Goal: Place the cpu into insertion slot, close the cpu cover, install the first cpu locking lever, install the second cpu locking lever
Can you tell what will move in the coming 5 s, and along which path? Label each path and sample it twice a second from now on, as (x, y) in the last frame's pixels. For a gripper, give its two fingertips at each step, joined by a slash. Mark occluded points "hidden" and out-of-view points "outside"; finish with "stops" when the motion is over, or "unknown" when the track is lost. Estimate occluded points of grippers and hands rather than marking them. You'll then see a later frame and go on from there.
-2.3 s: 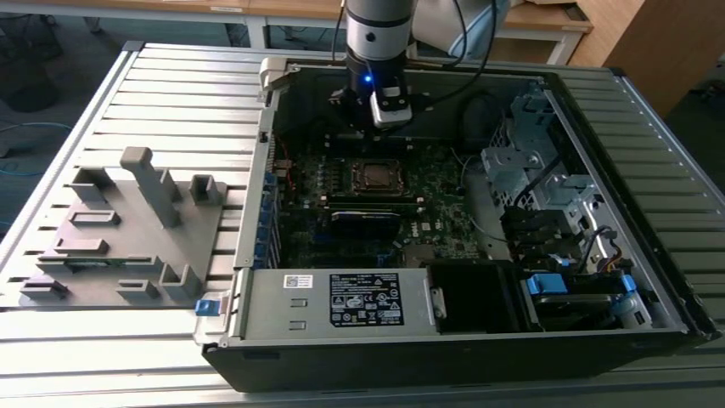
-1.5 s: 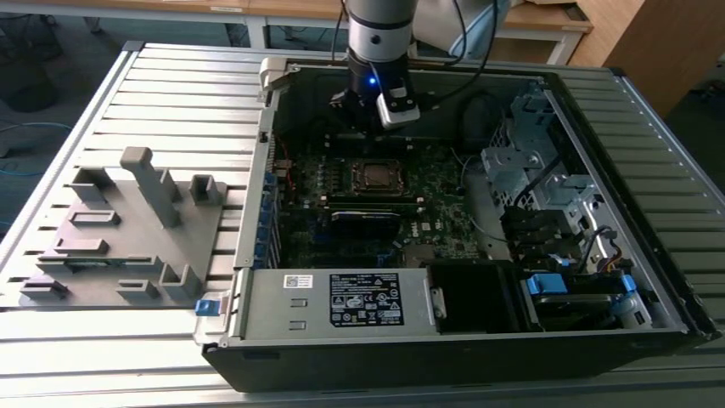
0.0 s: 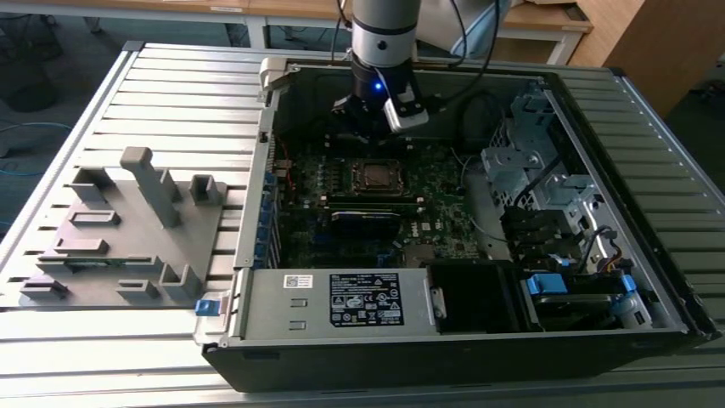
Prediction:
gripper: (374, 152)/(374, 152) (374, 154)/(374, 154) (375, 157)/(375, 157) (375, 160)/(375, 160) (375, 161)/(375, 161) (375, 160)/(375, 160) (377, 160)/(377, 160) (381, 160)/(381, 160) stops

